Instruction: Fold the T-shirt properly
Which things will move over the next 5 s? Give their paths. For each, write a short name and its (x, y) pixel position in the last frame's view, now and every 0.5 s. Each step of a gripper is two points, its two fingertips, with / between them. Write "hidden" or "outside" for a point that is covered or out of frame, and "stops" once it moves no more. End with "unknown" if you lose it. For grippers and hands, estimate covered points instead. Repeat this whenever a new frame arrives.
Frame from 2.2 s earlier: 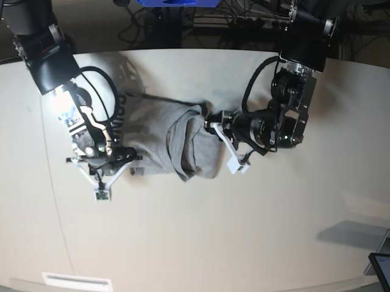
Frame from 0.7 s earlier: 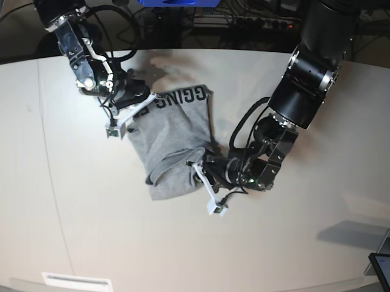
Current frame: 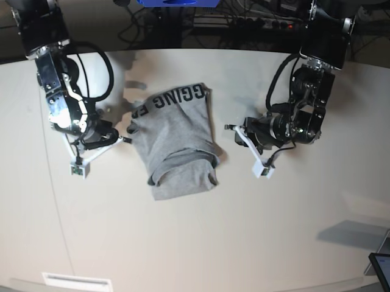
robot's left gripper: (235, 135)/(235, 135) (221, 146)/(221, 146) (206, 160)/(206, 160) (197, 171)/(196, 171) (233, 177)/(233, 177) (235, 165)/(235, 165) (226, 163)/(226, 163) (233, 155)/(232, 155) (228, 156)/(228, 156) stops
robot's right gripper: (103, 143)/(103, 142) (118, 140)/(117, 140) (120, 124)/(120, 124) (132, 104)/(131, 104) (117, 109)/(117, 109) (117, 129)/(117, 129) (120, 142)/(120, 142) (148, 131)/(147, 131) (147, 118)/(147, 118) (147, 113)/(147, 113) (151, 148)/(151, 148)

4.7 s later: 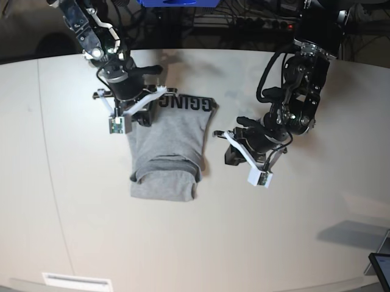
robot's left gripper: (225, 155)/(225, 155) (236, 148)/(235, 148) (256, 133)/(255, 133) (254, 128)/(254, 128) (260, 134)/(260, 134) (239, 110)/(239, 109) (251, 109)/(251, 109) (234, 43)/(234, 43) (224, 1)/(224, 1) outside (223, 10)/(223, 10)
robot's right gripper: (148, 123)/(148, 123) (151, 158)/(151, 158) (150, 168)/(150, 168) (147, 163)/(147, 163) (149, 179)/(149, 179) (137, 140)/(136, 140) (109, 121)/(108, 121) (93, 55)/(92, 55) (110, 1)/(110, 1) (96, 9)/(95, 9) (92, 16)/(92, 16)

